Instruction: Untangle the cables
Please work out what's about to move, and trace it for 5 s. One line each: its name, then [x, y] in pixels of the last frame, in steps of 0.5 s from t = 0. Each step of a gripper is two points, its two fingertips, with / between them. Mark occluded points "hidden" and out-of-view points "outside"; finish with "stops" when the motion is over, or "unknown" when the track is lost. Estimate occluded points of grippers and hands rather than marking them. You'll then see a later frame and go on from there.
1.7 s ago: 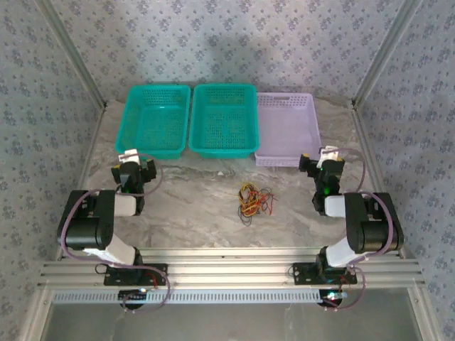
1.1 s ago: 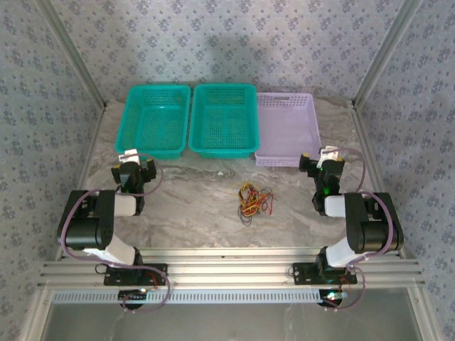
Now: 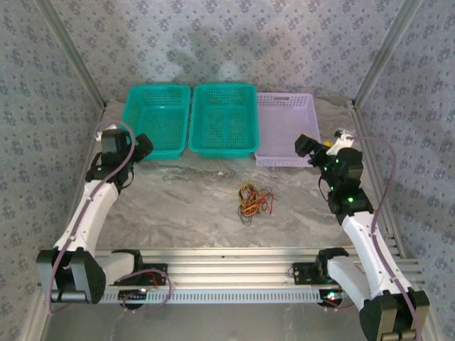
tangled red, yellow and black cables: [254, 202] [254, 202] [254, 202] [254, 202] [254, 200] [253, 197] [254, 196] [254, 195] [244, 195] [235, 197] [227, 200]
robot's left gripper: [121, 156]/[143, 141] [183, 184]/[207, 179] [215, 209]/[239, 209] [229, 212]/[250, 212] [237, 213]/[256, 213] [240, 208]/[253, 208] [247, 204]/[247, 204] [231, 201]/[231, 201] [198, 190]/[198, 190] [194, 194]/[194, 194] [202, 187]/[202, 187]
robot's right gripper: [302, 135]/[323, 144] [259, 190]/[279, 188] [259, 207]/[278, 205] [257, 197]/[269, 198] [257, 192]/[264, 193] [257, 193]/[260, 193] [260, 190]/[261, 190] [272, 189]/[272, 189] [277, 190]/[277, 190] [269, 184]/[279, 186] [226, 202]/[239, 197]

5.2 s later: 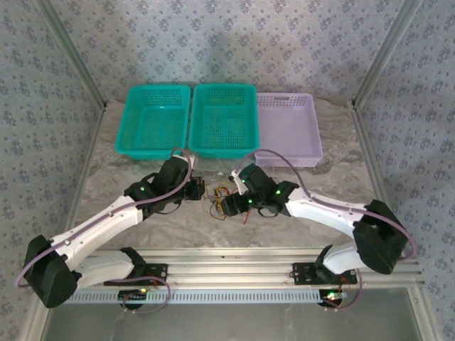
tangled red, yellow and black cables: [223, 201] [218, 198] [217, 197] [215, 200] [213, 201] [214, 191] [226, 184] [238, 183] [241, 187] [227, 188] [213, 189]
robot's left gripper: [203, 185]/[203, 185] [201, 184]/[201, 184] [193, 186]/[193, 186] [201, 188]/[201, 188] [202, 186]/[202, 186] [197, 185]/[197, 185] [176, 178]/[176, 178] [174, 175]/[174, 175] [177, 173]/[177, 173] [185, 178]/[185, 178] [199, 177]/[199, 177]
robot's right gripper: [224, 206]/[238, 199] [227, 199]/[233, 196] [236, 197]/[239, 195] [216, 205]/[227, 195] [216, 214]/[228, 202] [223, 200]/[223, 200] [254, 179]/[254, 179] [268, 178]/[268, 178] [273, 181]/[276, 181] [257, 188]/[270, 186] [214, 199]/[227, 194]

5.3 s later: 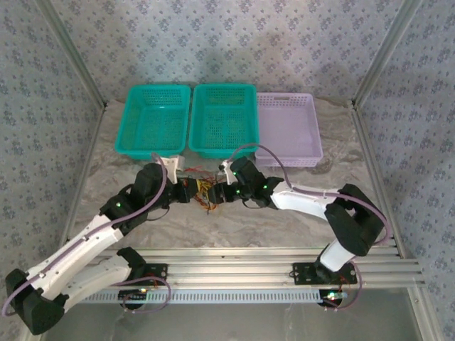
tangled red, yellow and black cables: [205, 189] [212, 188] [219, 188] [239, 176] [257, 182] [264, 183] [243, 193] [212, 209] [212, 210] [220, 207] [240, 197]
robot's left gripper: [198, 183]/[198, 183] [197, 187]/[197, 187] [189, 189]/[189, 189] [166, 183]/[166, 183] [157, 183]/[157, 183] [146, 173]/[146, 173] [139, 169]/[139, 169] [155, 174]/[155, 174] [159, 171]/[159, 171] [153, 170]/[153, 170] [128, 156]/[128, 156]
robot's right gripper: [209, 194]/[221, 191] [207, 195]/[216, 193] [230, 189]/[231, 189] [275, 174]/[275, 174] [300, 179]/[300, 179] [306, 183]/[306, 183] [301, 184]/[304, 185] [255, 191]/[270, 188] [212, 209]/[226, 201] [228, 197]/[228, 197] [272, 188]/[272, 188]

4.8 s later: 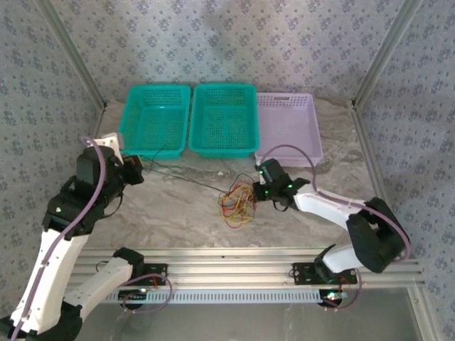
tangled red, yellow and black cables: [233, 200] [251, 193] [265, 188] [258, 191] [250, 195] [243, 197] [234, 197] [227, 198] [227, 198] [228, 195] [230, 193]
robot's left gripper: [136, 159]/[136, 159] [129, 153]/[129, 153] [142, 157]/[142, 157] [122, 152]/[122, 152] [118, 152]/[118, 152] [158, 158]/[158, 158] [190, 159]/[190, 159] [191, 163]/[191, 163] [191, 162]/[191, 162] [176, 163]/[195, 164] [190, 183]/[207, 183]
robot's right gripper: [256, 189]/[256, 189] [284, 184]/[284, 184] [301, 177]/[301, 177] [313, 178]/[313, 178] [313, 177]/[313, 177] [281, 169]/[294, 170] [215, 172]/[226, 165] [204, 175]/[213, 167] [202, 177]/[207, 172] [220, 162]/[220, 162] [230, 157]/[230, 157]

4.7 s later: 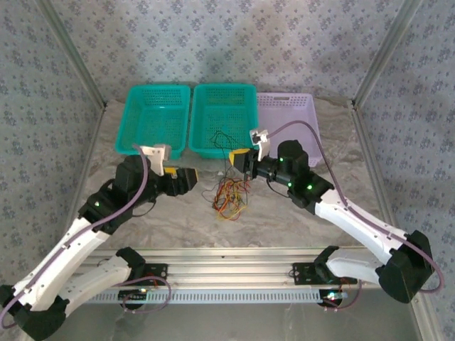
tangled red, yellow and black cables: [230, 193] [230, 193] [239, 190] [254, 185] [259, 205] [252, 175] [224, 179] [249, 182] [258, 178] [244, 178] [237, 183]
robot's left gripper: [176, 171]/[195, 172] [204, 180]/[220, 182] [215, 177]/[229, 181] [213, 189]/[227, 192] [231, 195]/[247, 199] [247, 200]/[262, 210] [233, 189]/[250, 203] [220, 192]/[240, 204] [228, 191]/[248, 201] [235, 191]/[253, 203] [226, 187]/[245, 198]
robot's right gripper: [230, 155]/[230, 155] [228, 159]/[228, 159] [227, 160]/[227, 160] [248, 124]/[248, 124] [251, 109]/[251, 109] [248, 109]/[248, 109] [247, 103]/[247, 103] [242, 103]/[242, 103] [242, 104]/[242, 104] [237, 108]/[237, 108] [235, 111]/[235, 111]

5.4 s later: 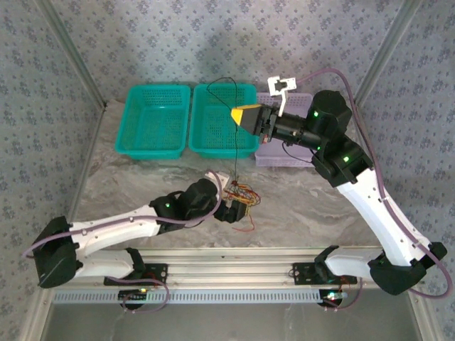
tangled red, yellow and black cables: [241, 193] [236, 189] [229, 189] [223, 184] [219, 186] [214, 192] [212, 194] [218, 185] [221, 175] [226, 177] [232, 180]
robot's left gripper: [222, 195]/[244, 205] [219, 189]/[242, 199] [211, 184]/[233, 192] [221, 187]/[225, 189] [204, 190]/[204, 190] [196, 201]/[196, 201] [192, 205]/[192, 205] [206, 190]/[206, 190] [214, 183]/[214, 183] [209, 185]/[209, 185] [199, 192]/[199, 192]
robot's right gripper: [234, 112]/[234, 112] [233, 113]/[233, 113] [228, 119]/[228, 119] [230, 123]/[230, 123] [299, 108]/[299, 108] [329, 120]/[329, 120] [299, 115]/[307, 117] [231, 173]/[239, 169] [220, 192]/[232, 187] [244, 179]/[244, 179] [270, 171]/[270, 171]

